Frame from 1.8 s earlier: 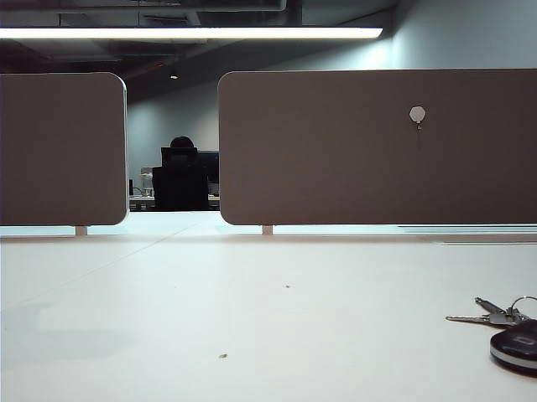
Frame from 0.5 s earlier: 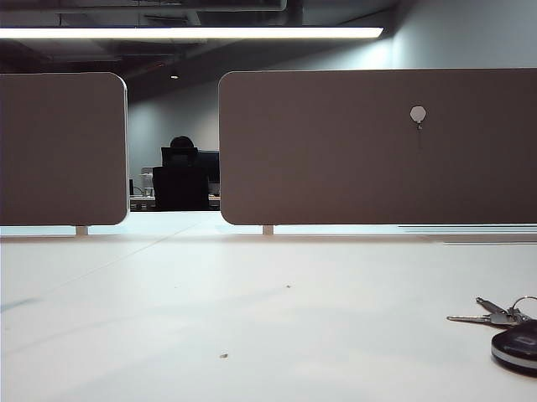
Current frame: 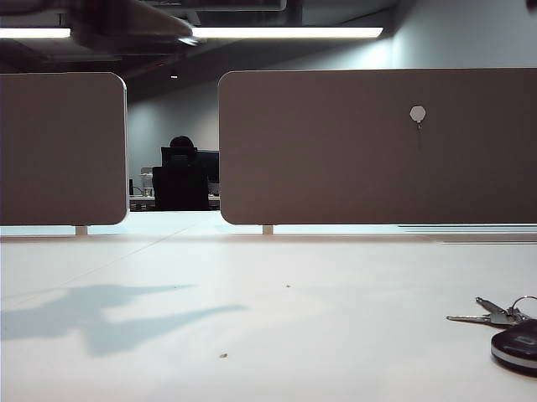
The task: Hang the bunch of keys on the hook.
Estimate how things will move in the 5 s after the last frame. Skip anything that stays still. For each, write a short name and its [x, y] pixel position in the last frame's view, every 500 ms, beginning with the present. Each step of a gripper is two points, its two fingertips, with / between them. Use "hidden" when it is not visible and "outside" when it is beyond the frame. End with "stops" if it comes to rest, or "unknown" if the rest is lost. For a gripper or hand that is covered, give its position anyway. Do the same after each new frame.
bunch of keys with black fob: [514, 337] [514, 337] [514, 337] [514, 337] [516, 338] [505, 329] [493, 320] [493, 320] [493, 320] [489, 318] [488, 304]
robot's left gripper: [214, 35]/outside [264, 69]/[321, 9] [257, 89]/[315, 33] [253, 101]/[310, 47] [253, 101]/[309, 48] [253, 101]/[309, 49] [253, 101]/[309, 49] [252, 102]/[309, 50] [247, 108]/[304, 60] [245, 110]/[302, 64] [243, 113]/[299, 71]
robot's right gripper: outside outside outside outside outside [535, 279]/[535, 278] [456, 171]/[457, 171] [463, 230]/[478, 227] [480, 286]/[492, 277] [467, 316]/[479, 304] [466, 305]/[468, 302]

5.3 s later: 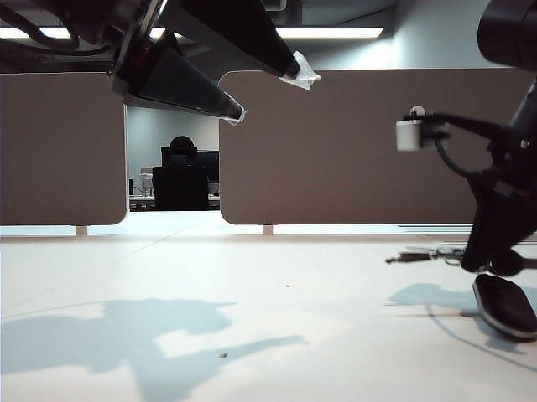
bunch of keys with black fob: [489, 289] [438, 257] [448, 296] [452, 299] [447, 317] [447, 312] [453, 299] [467, 281] stops
robot's left gripper: [243, 113]/[299, 71] [240, 114]/[296, 75] [239, 115]/[296, 75] [237, 119]/[294, 80] [236, 121]/[292, 86] [235, 120]/[289, 90] [234, 120]/[289, 90] [240, 106]/[295, 74] [239, 108]/[294, 76] [238, 109]/[294, 77] [236, 110]/[291, 82]
robot's right gripper: [468, 264]/[470, 262] [431, 221]/[433, 222] [453, 301]/[456, 299] [456, 298]/[468, 290] [451, 275]/[463, 265] [468, 290]/[469, 288] [453, 188]/[455, 187] [453, 117]/[455, 116] [474, 239]/[495, 231] [476, 255]/[499, 246] [480, 266]/[501, 257]

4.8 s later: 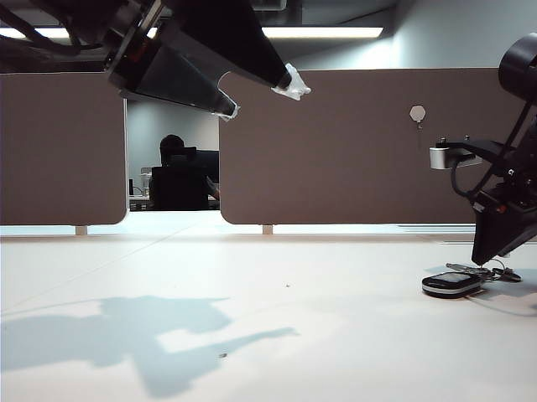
bunch of keys with black fob: [467, 281] [467, 281] [470, 239] [434, 148] [423, 120] [434, 123] [428, 145] [423, 153] [426, 159] [425, 164] [423, 163]
robot's left gripper: [236, 109]/[291, 82] [236, 110]/[291, 83] [236, 110]/[291, 83] [244, 54]/[303, 25] outside outside [288, 30]/[335, 11] [297, 59]/[343, 45] [295, 59]/[341, 46] [293, 59]/[339, 46] outside
robot's right gripper: [476, 262]/[499, 253] [493, 264]/[496, 263] [468, 189]/[470, 188] [439, 90]/[441, 90] [429, 70]/[431, 69] [432, 81]/[434, 81] [427, 112]/[429, 112] [422, 118]/[424, 117] [422, 128]/[424, 127] [419, 122]/[445, 117] [425, 86]/[427, 86]

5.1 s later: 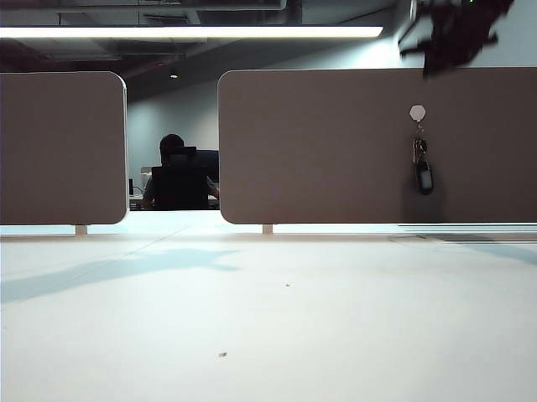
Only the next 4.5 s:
robot's left gripper: outside outside outside outside [39, 120]/[43, 118] [31, 199]/[34, 197] outside/[0, 159] outside outside unknown
robot's right gripper: [424, 67]/[426, 67] outside outside outside outside outside outside outside outside unknown

